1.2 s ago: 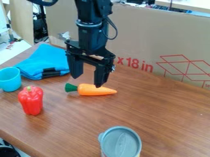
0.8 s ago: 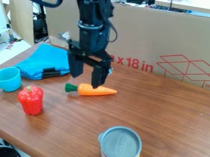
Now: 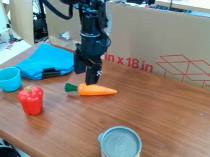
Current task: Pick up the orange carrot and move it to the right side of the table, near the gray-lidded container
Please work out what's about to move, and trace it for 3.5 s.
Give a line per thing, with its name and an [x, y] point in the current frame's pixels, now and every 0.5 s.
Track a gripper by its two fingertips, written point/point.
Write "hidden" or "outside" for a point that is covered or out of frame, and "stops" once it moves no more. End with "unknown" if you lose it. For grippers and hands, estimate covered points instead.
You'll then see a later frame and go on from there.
orange toy carrot: [90, 89] [90, 90] [89, 93] [95, 84] [120, 78] [144, 91] [149, 106] [147, 115]
black robot gripper: [80, 73]/[90, 84] [85, 83]/[93, 93] [87, 91]/[94, 98] [94, 84]/[101, 90] [118, 78]/[127, 84] [143, 90]/[151, 97] [148, 105]/[157, 112] [145, 113]/[155, 121]

